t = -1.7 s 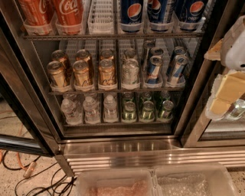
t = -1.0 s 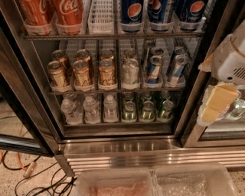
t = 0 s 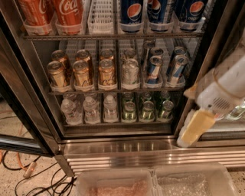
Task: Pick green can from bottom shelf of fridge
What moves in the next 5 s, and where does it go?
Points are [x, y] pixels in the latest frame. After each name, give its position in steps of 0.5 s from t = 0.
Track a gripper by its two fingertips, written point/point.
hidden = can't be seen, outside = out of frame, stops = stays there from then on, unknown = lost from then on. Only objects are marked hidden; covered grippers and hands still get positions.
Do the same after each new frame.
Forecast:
robot gripper with yellow fingers: [181, 145]/[185, 94] [169, 169]/[178, 121] [157, 171]/[173, 131] [148, 166]/[170, 131] [147, 166]/[169, 133] [142, 170]/[167, 141] [131, 184]/[158, 159] [120, 194]/[150, 175] [116, 194]/[150, 177] [116, 191]/[150, 176] [117, 186]/[151, 174]

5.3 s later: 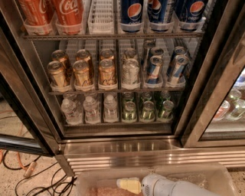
robot gripper with yellow fingers: [118, 183]/[152, 174] [115, 181]/[152, 172] [112, 181]/[151, 173] [113, 172]/[153, 167] [117, 167]/[157, 165] [117, 166]/[157, 165] [118, 160]/[157, 162] [122, 153]/[162, 157] [127, 147]/[168, 155] [126, 143]/[167, 151] [125, 140]/[166, 147]

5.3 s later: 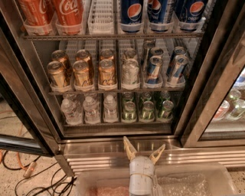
robot gripper with yellow fingers: [124, 137]/[165, 145] [127, 131]/[167, 140] [131, 127]/[170, 137] [136, 125]/[172, 136] [143, 122]/[172, 132] [147, 122]/[169, 128] [149, 119]/[167, 124] [150, 117]/[168, 124] [154, 116]/[171, 123] [156, 115]/[173, 122] [157, 114]/[174, 120]

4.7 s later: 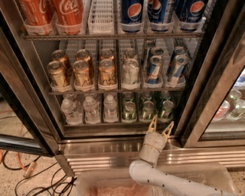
robot gripper with yellow fingers: [156, 114]/[173, 121] [157, 113]/[174, 120] [158, 112]/[175, 118] [158, 111]/[174, 117] [156, 111]/[171, 117] [157, 109]/[172, 115] [158, 107]/[173, 113] stops

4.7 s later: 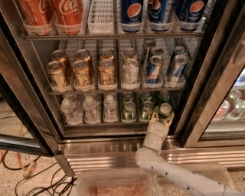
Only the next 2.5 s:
green can: [164, 112] [165, 112] [167, 113] [167, 124] [169, 134] [171, 139]
robot gripper with yellow fingers: [157, 107]/[173, 112] [158, 107]/[175, 112] [159, 107]/[176, 113] [159, 119]/[177, 124] [160, 129]/[180, 133] [162, 134]/[182, 137]

